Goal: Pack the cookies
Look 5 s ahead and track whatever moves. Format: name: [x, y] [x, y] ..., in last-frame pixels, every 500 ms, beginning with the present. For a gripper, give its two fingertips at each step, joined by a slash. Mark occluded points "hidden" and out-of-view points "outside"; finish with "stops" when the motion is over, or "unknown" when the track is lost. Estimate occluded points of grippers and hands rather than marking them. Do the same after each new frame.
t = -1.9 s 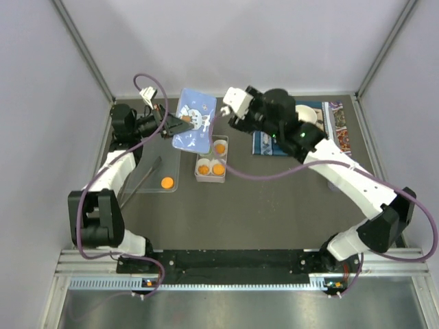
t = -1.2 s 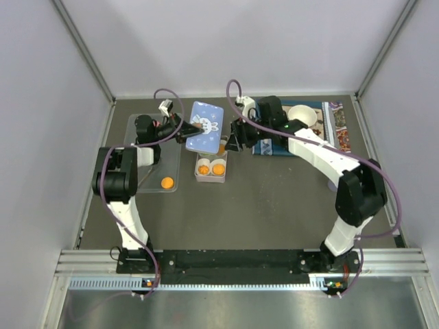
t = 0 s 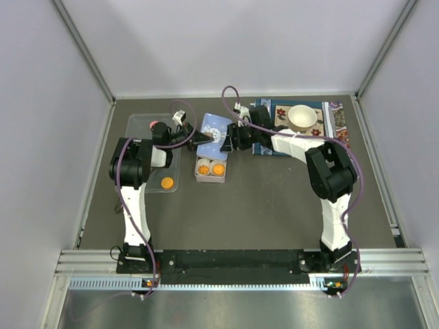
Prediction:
blue tin lid with rabbit picture: [214, 137] [213, 143] [213, 144] [212, 146] [212, 147] [211, 148] [210, 148] [210, 149] stops
robot's left gripper: [213, 139]/[213, 138] [212, 145]/[213, 144] [211, 149]/[212, 147] [209, 153]/[211, 152] [207, 153]/[210, 151] [203, 152]/[207, 150] [200, 152]/[204, 150] [197, 151]/[201, 149] [194, 150]/[198, 148] [189, 149]/[194, 147] [190, 150]/[195, 149]
robot's right gripper: [222, 150]/[231, 147] [222, 150]/[230, 148] [220, 152]/[229, 150] [220, 153]/[229, 150] [219, 153]/[228, 151] [220, 153]/[228, 151] [219, 154]/[227, 151] [218, 155]/[226, 152] [217, 155]/[225, 152] stops

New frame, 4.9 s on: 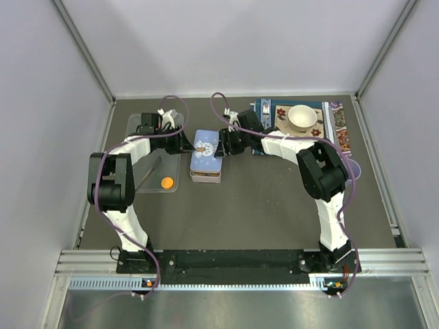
robot's left gripper: [189, 150]/[194, 149] [192, 148]/[197, 146] [193, 144]/[198, 143] [193, 143]/[198, 141] [194, 140]/[199, 139] stops
robot's right gripper: [215, 156]/[223, 154] [214, 155]/[222, 153] [213, 156]/[221, 154] [212, 156]/[221, 155] [211, 157]/[219, 156] [211, 156]/[219, 156] [211, 153]/[220, 152] [217, 148]/[226, 146] [217, 135]/[227, 133] [216, 139]/[226, 137] [215, 139]/[225, 138]

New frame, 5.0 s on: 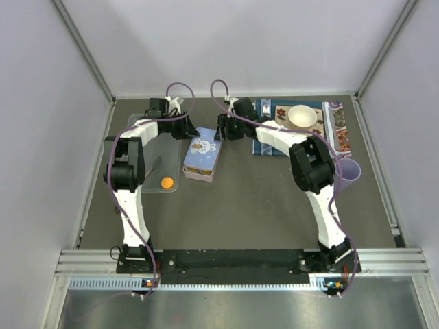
robot's right gripper: [215, 139]/[225, 138] [215, 141]/[229, 138] [211, 129]/[224, 125] [210, 138]/[223, 134] [211, 141]/[223, 136] [214, 135]/[227, 129] [205, 160]/[214, 144] [203, 170]/[209, 153] [200, 174]/[205, 156] [200, 175]/[205, 157] [195, 177]/[200, 159]

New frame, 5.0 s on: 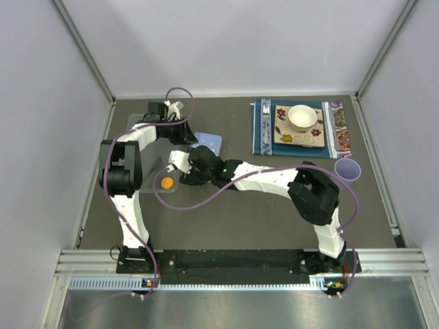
robot's left gripper: [193, 143]/[197, 142] [192, 143]/[197, 142] [192, 144]/[197, 143] [192, 144]/[196, 143] [191, 149]/[195, 148] [191, 153]/[195, 152] [191, 156]/[194, 155] [191, 156]/[194, 155] [191, 158]/[195, 157] [188, 159]/[194, 158] [178, 147]/[188, 147]
robot's right gripper: [194, 177]/[200, 159] [192, 181]/[196, 163] [190, 179]/[193, 163] [195, 176]/[200, 159] [210, 151]/[223, 138] [212, 152]/[225, 147] [209, 158]/[221, 154] [208, 156]/[221, 152] [208, 153]/[221, 149] [212, 148]/[225, 142] [221, 134]/[241, 123]

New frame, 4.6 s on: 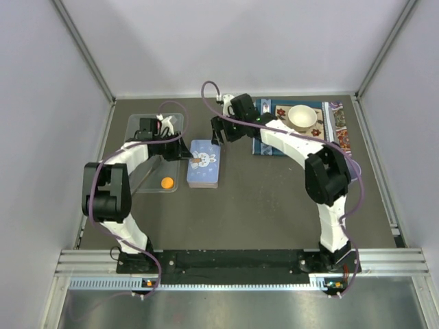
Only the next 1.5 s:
robot's left gripper: [187, 158]/[193, 156] [174, 143]/[186, 143] [154, 129]/[176, 134] [140, 120]/[165, 125]
robot's right gripper: [213, 142]/[226, 136] [226, 133]/[246, 121] [255, 129]/[278, 117] [277, 119]/[303, 110]

